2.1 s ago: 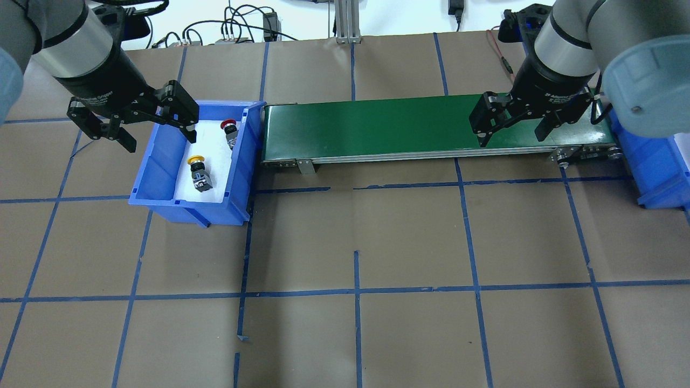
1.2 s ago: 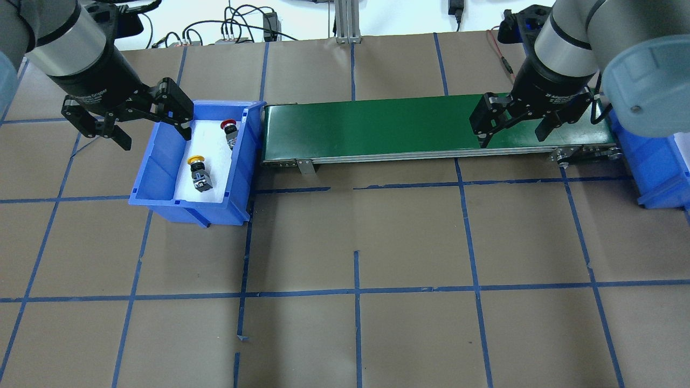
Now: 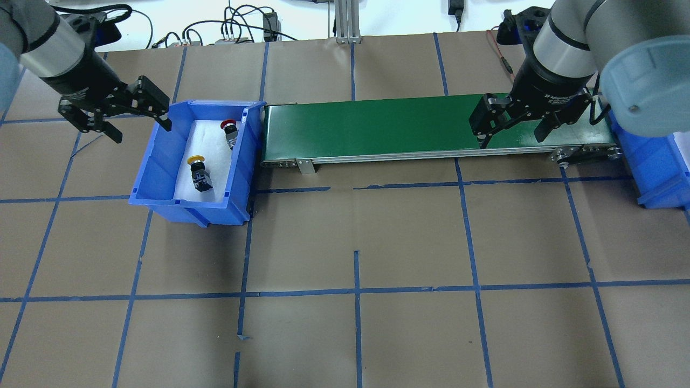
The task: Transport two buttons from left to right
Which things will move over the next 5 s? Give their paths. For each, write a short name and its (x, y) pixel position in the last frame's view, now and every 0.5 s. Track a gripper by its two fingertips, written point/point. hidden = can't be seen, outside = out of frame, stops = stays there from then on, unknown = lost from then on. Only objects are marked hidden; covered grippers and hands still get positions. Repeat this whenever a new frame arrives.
yellow-capped push button: (199, 174) (199, 174) (199, 174) (199, 174) (199, 172) (198, 162) (185, 141) (215, 135) (247, 130) (278, 118) (284, 115)
robot's left gripper: (128, 138)/(172, 126) (165, 155)/(200, 134) (182, 184)/(217, 163) (176, 176)/(212, 160) (186, 179)/(212, 167) (193, 165)/(206, 161) (181, 133)/(195, 129) (227, 124)/(241, 124) (256, 128)/(269, 129) (274, 119)/(287, 118) (279, 115)/(292, 114)

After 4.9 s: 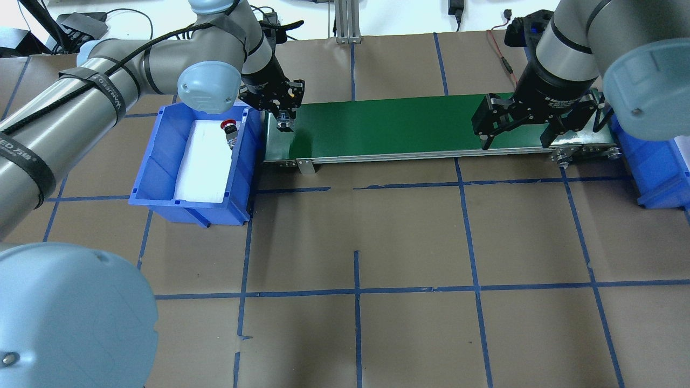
yellow-capped push button: (284, 114) (287, 123) (294, 124) (300, 123) (306, 123) (310, 123) (319, 123) (325, 122) (331, 122) (337, 122) (344, 122)
red-capped push button: (231, 135) (231, 135) (231, 135) (231, 135) (231, 135) (231, 135) (231, 135) (231, 135) (230, 135) (224, 133) (205, 113)
robot's left gripper: (279, 115)/(292, 114) (280, 123)/(294, 121) (267, 113)/(297, 111) (206, 98)/(245, 91) (202, 116)/(237, 103) (203, 125)/(237, 111) (201, 135)/(232, 117) (211, 149)/(239, 130) (218, 150)/(241, 134) (222, 142)/(235, 134) (196, 123)/(211, 115)
robot's right gripper: (485, 145)/(540, 145) (468, 150)/(525, 152) (467, 151)/(524, 153) stops

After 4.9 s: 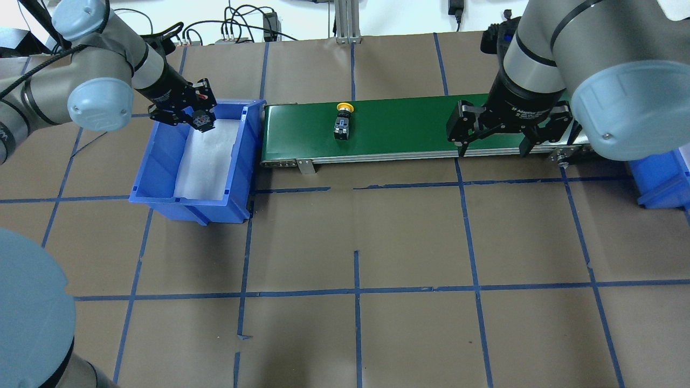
yellow-capped push button: (343, 122) (348, 121) (354, 121) (359, 121) (363, 121) (368, 121) (376, 120) (381, 120) (386, 119) (391, 119) (399, 119)
red-capped push button: (199, 115) (237, 102) (280, 116) (287, 126) (282, 126) (280, 126) (291, 129) (296, 128) (301, 128) (306, 127) (314, 127)
robot's left gripper: (200, 124)/(215, 117) (234, 109)/(251, 103) (279, 121)/(296, 118) (282, 132)/(298, 132) (276, 133)/(292, 133) (272, 133)/(293, 133) (221, 119)/(261, 116) (141, 135)/(193, 128) (146, 153)/(198, 151) (133, 149)/(186, 146) (131, 150)/(185, 146)
robot's right gripper: (463, 152)/(519, 153) (462, 153)/(518, 154) (462, 153)/(518, 154) (462, 153)/(519, 154) (465, 150)/(521, 150) (470, 149)/(525, 147) (470, 147)/(525, 144) (469, 148)/(524, 146) (470, 146)/(525, 144) (470, 145)/(525, 142) (463, 136)/(515, 134)

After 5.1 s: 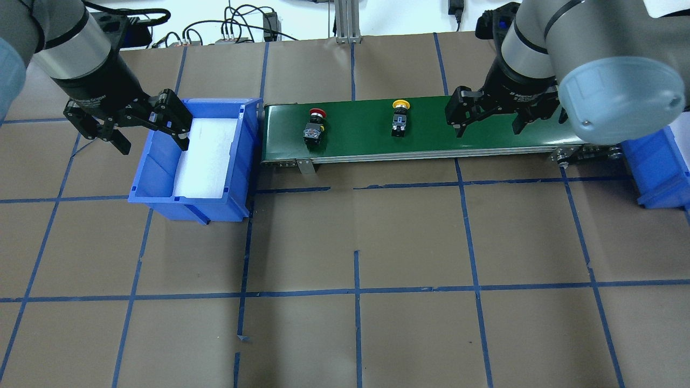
yellow-capped push button: (400, 119) (403, 119) (411, 118) (415, 117) (420, 117) (427, 117) (432, 117) (436, 116) (441, 116) (450, 114) (476, 103)
red-capped push button: (315, 127) (318, 126) (326, 126) (330, 126) (334, 126) (341, 125) (346, 125) (350, 125) (355, 124) (359, 124) (365, 123)
robot's right gripper: (460, 133)/(512, 131) (442, 108)/(488, 106) (435, 97)/(479, 96) (433, 85)/(477, 86) (428, 85)/(471, 85) (426, 95)/(466, 95) (425, 102)/(464, 101) (424, 108)/(461, 108) (424, 111)/(461, 111) (431, 112)/(456, 112) (445, 104)/(459, 104)

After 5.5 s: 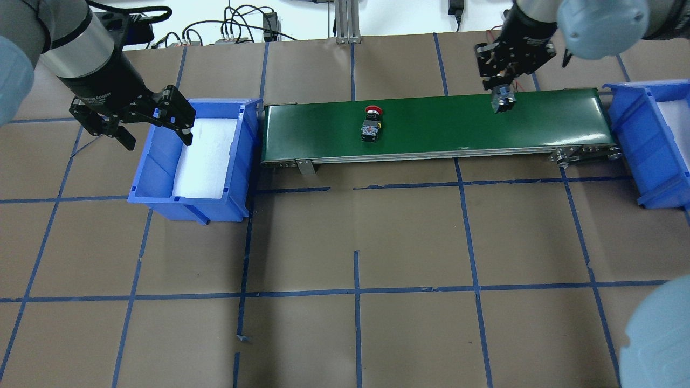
yellow-capped push button: (500, 93) (577, 96) (654, 100) (685, 114) (683, 129) (677, 131) stops
red-capped push button: (371, 123) (375, 123) (380, 123) (386, 123) (392, 123) (397, 122) (404, 122) (409, 122) (415, 121) (420, 121) (425, 121)
robot's right gripper: (492, 86)/(508, 85) (635, 89)/(650, 86) (688, 102)/outside (678, 116)/outside (687, 128)/outside (688, 126)/outside outside (641, 84)/outside (560, 99)/(610, 98) (492, 102)/(539, 102) (475, 111)/(522, 112)

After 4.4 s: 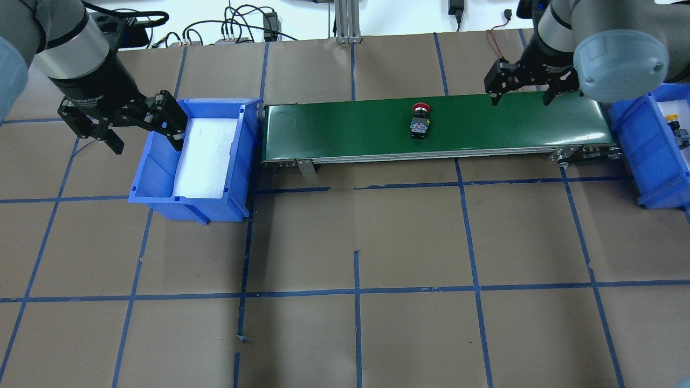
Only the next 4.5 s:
red-capped push button: (419, 121) (423, 121) (430, 120) (437, 120) (444, 120) (449, 120) (455, 120) (460, 119) (466, 118) (489, 109)
robot's right gripper: (497, 101)/(544, 101) (481, 110)/(527, 112) (466, 110)/(511, 112) (461, 112)/(503, 114) (458, 112)/(500, 115) (454, 116)/(495, 119) (450, 113)/(489, 116) (446, 113)/(484, 116) (451, 118)/(474, 120) (476, 108)/(494, 109)

